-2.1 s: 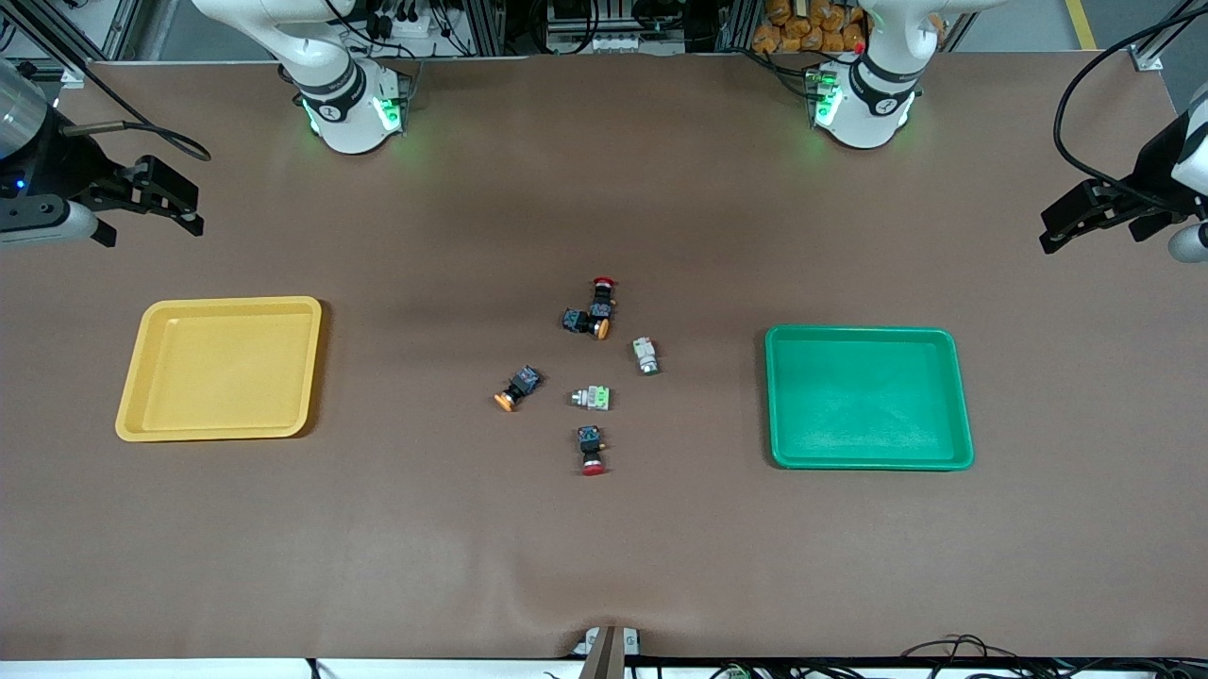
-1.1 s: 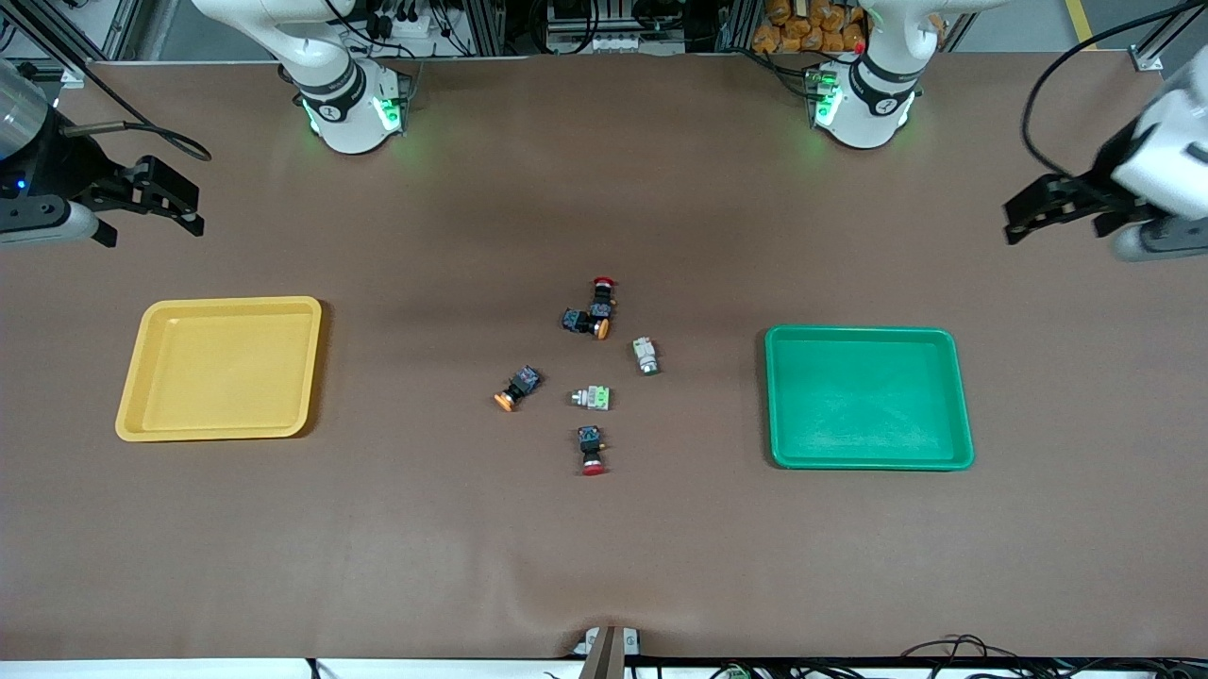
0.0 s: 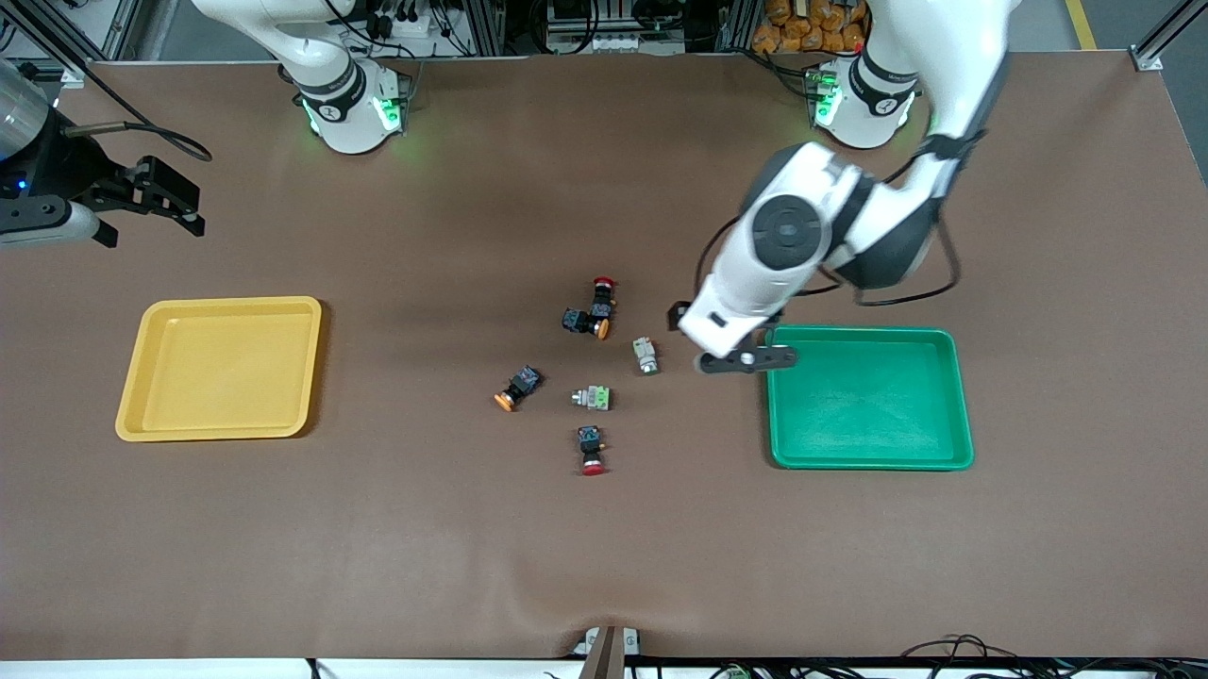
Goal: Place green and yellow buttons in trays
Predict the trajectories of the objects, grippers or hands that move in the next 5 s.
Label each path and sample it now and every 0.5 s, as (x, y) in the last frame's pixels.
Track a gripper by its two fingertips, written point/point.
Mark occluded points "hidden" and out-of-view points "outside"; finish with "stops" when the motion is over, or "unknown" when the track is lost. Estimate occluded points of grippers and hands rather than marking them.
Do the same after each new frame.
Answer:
robot's left gripper: (687, 332)/(744, 327) (637, 353)/(687, 341) (618, 356)/(664, 342) (636, 362)/(655, 357) (714, 392)/(733, 388) (783, 396)/(803, 393) (825, 387)/(845, 384) (839, 383)/(858, 379) stops
robot's right gripper: (120, 240)/(200, 229) (120, 240)/(200, 229) (120, 240)/(200, 229) (120, 240)/(200, 229) (132, 253)/(210, 242) (141, 265)/(217, 255) (163, 317)/(232, 309) (176, 334)/(244, 338) (282, 373)/(341, 388) (376, 384)/(428, 404) (447, 373)/(494, 399)

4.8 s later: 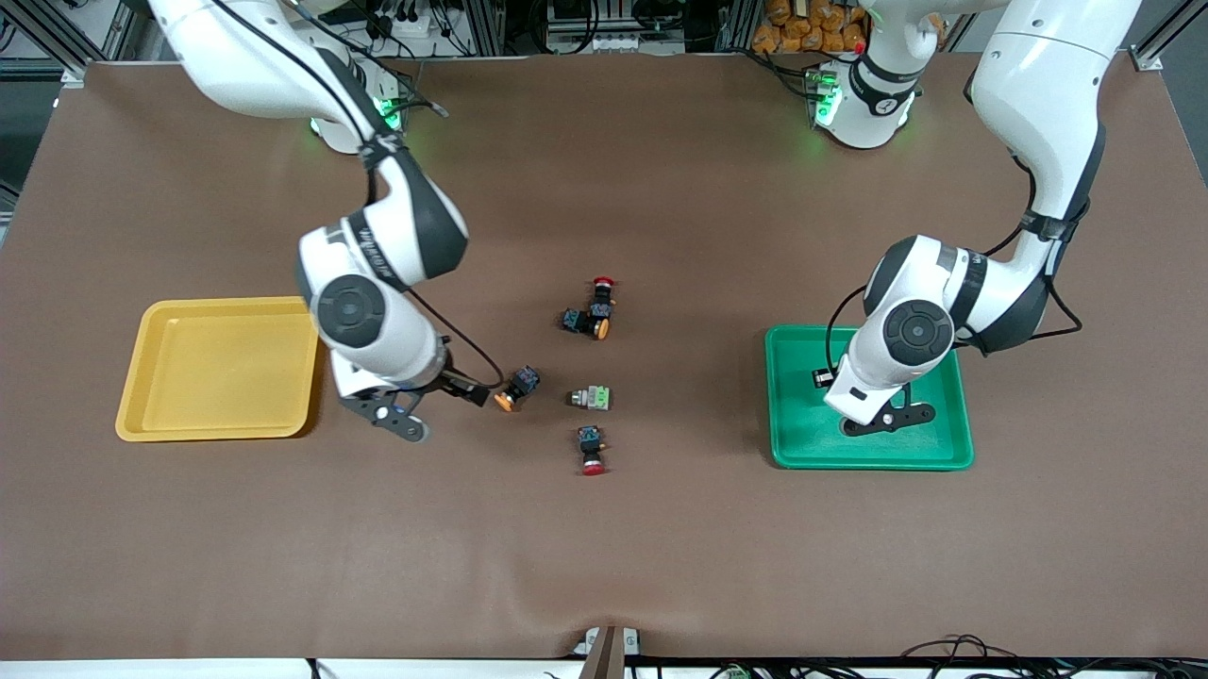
yellow-capped black button: (517, 389) (517, 389) (517, 389) (517, 389) (507, 393) (430, 400) (342, 401) (284, 390) (246, 376) (208, 362) (197, 358)
robot's left gripper: (837, 384)/(856, 379) (822, 388)/(868, 378) (803, 381)/(857, 368) (747, 369)/(799, 352) (677, 358)/(727, 337) (625, 371)/(671, 347) (591, 388)/(641, 375) (575, 396)/(626, 397) (570, 397)/(620, 400) (564, 397)/(612, 401) (566, 398)/(608, 402)
robot's right gripper: (425, 371)/(474, 395) (473, 379)/(517, 405) (488, 382)/(528, 405) (503, 389)/(518, 397) (496, 394)/(510, 403) (416, 402)/(433, 410) (323, 409)/(341, 415) (255, 397)/(273, 401) (180, 370)/(197, 371) stops

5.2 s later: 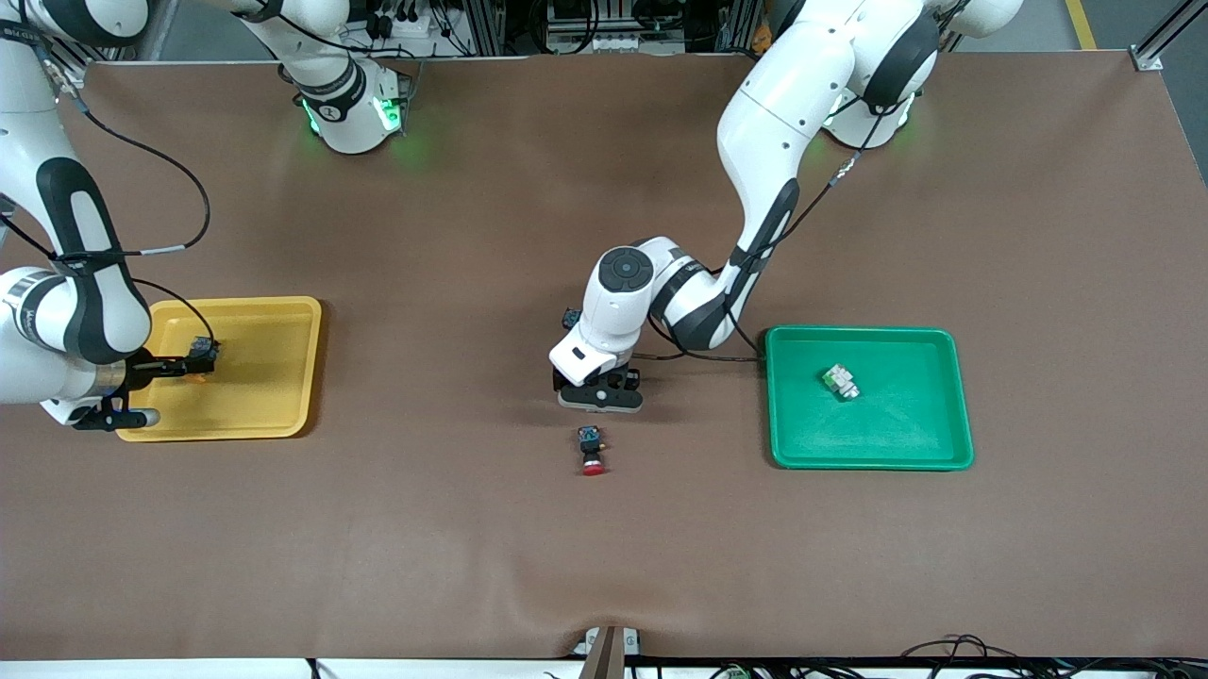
robot's left gripper: (570, 401)/(605, 404) (605, 394)/(643, 391) (703, 377)/(744, 372) (808, 357)/(850, 352) (873, 356)/(913, 348) (881, 364)/(919, 357) (893, 374)/(930, 368) (894, 387)/(929, 382) (891, 392)/(928, 387) (888, 396)/(938, 389) (895, 378)/(953, 373)
robot's right gripper: (177, 367)/(209, 365) (175, 370)/(220, 370) (226, 364)/(273, 372) (312, 350)/(358, 373) (412, 323)/(449, 361) (492, 294)/(519, 339) (530, 299)/(550, 345) (550, 297)/(565, 343) (563, 301)/(578, 344) (574, 316)/(582, 339) (571, 320)/(580, 342)

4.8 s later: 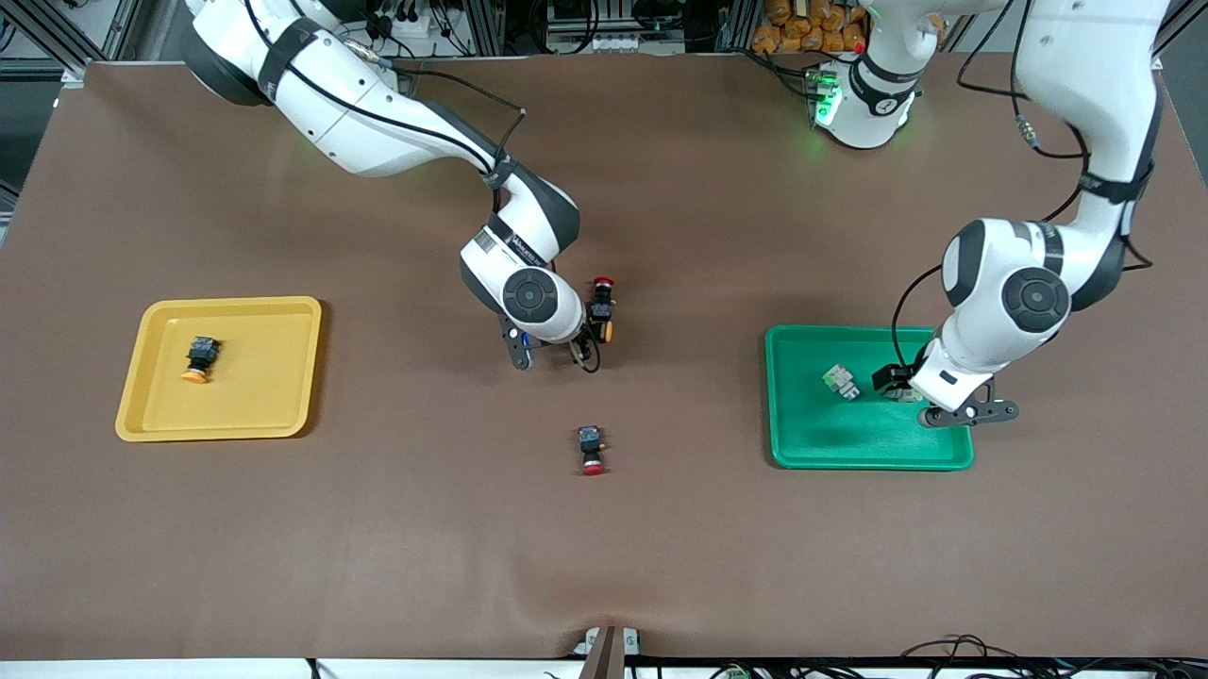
yellow-capped black button: (589, 328) (546, 338) (503, 348) (462, 354) (406, 349) (312, 350) (252, 354) (246, 364) stops
robot's left gripper: (885, 393)/(938, 387) (929, 359)/(996, 352) (945, 330)/(1021, 325) (959, 281)/(1038, 275) (965, 269)/(1043, 261) (965, 268)/(1043, 260) (977, 262)/(1056, 253) (1004, 248)/(1084, 236) (1003, 235)/(1081, 223) (1011, 230)/(1089, 216) (1014, 233)/(1092, 220)
robot's right gripper: (574, 316)/(582, 339) (547, 321)/(557, 344) (491, 340)/(507, 361) (438, 347)/(457, 367) (387, 350)/(410, 365) (295, 354)/(320, 363) (235, 363)/(260, 369) (230, 371)/(254, 375) (231, 370)/(257, 376) (217, 370)/(261, 380) (213, 376)/(260, 384)

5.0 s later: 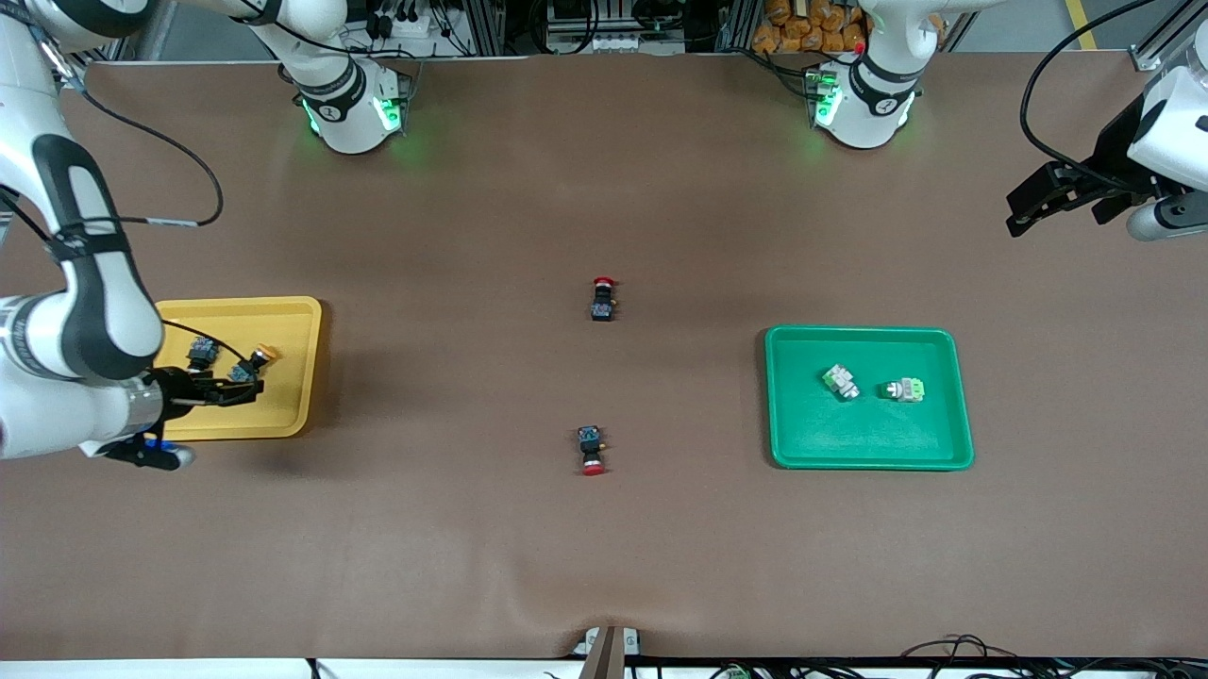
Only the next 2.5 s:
robot's right gripper: (213, 376)/(260, 384) (197, 424)/(252, 426) (242, 408)/(307, 411) (183, 322)/(257, 330) (165, 307)/(239, 316) (146, 314)/(222, 317)

